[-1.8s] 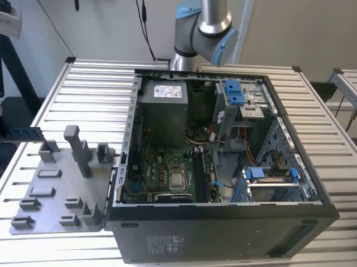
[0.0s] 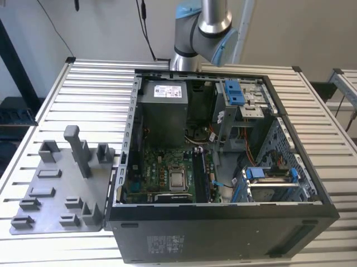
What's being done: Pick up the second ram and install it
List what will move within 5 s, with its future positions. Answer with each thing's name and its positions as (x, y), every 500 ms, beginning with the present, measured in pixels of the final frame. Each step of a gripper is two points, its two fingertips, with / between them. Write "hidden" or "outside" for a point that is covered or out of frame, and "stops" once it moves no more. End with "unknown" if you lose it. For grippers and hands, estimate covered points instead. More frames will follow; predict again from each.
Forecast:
blue RAM stick: (0, 117) (4, 117) (8, 117) (13, 117) (27, 117) (40, 117) (54, 117) (68, 117) (82, 117) (95, 117) (107, 117)
black robot gripper: outside outside outside (10, 120)/(12, 117) (23, 120)/(25, 117) (37, 120)/(38, 117) (50, 120)/(52, 117) (64, 120)/(66, 117) (79, 120)/(80, 117) (91, 120)/(93, 117) (103, 120)/(105, 117)

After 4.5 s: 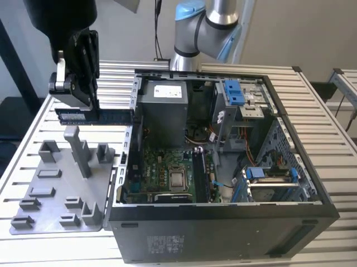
blue RAM stick: (95, 117) (107, 117) (118, 117) (131, 117) (144, 117) (156, 117) (172, 117) (183, 117) (194, 117) (206, 117) (212, 117)
black robot gripper: (91, 120)/(93, 117) (103, 120)/(105, 117) (115, 120)/(117, 117) (129, 120)/(129, 117) (142, 120)/(142, 117) (155, 120)/(155, 117) (171, 120)/(171, 117) (182, 120)/(182, 117) (194, 120)/(194, 117) (207, 120)/(206, 117) (213, 120)/(213, 117)

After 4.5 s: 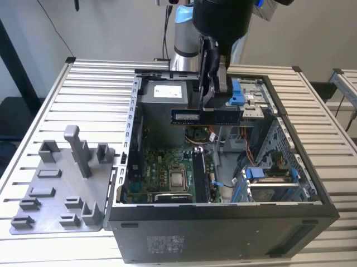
blue RAM stick: (206, 117) (212, 117) (218, 117) (224, 117) (229, 115) (227, 109) (225, 101) (223, 94) (221, 88) (219, 84) (219, 83)
black robot gripper: (207, 120)/(206, 117) (213, 120)/(213, 117) (220, 120)/(219, 117) (226, 120)/(225, 117) (231, 118)/(230, 116) (229, 111)/(228, 109) (226, 104)/(225, 102) (223, 96)/(223, 94) (221, 90)/(221, 88) (220, 86)/(219, 84) (219, 85)/(219, 83)

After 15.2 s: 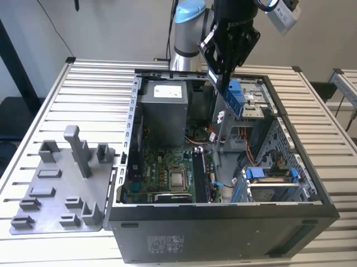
blue RAM stick: (224, 91) (224, 92) (224, 92) (223, 93) (223, 94) (222, 94) (221, 95) (220, 97) (219, 98) stops
black robot gripper: (221, 91)/(223, 90) (221, 91)/(223, 90) (221, 91)/(223, 91) (221, 92)/(224, 91) (221, 92)/(224, 92) (220, 93)/(223, 92) (220, 94)/(223, 93) (219, 95)/(221, 95) (218, 97)/(220, 96) stops

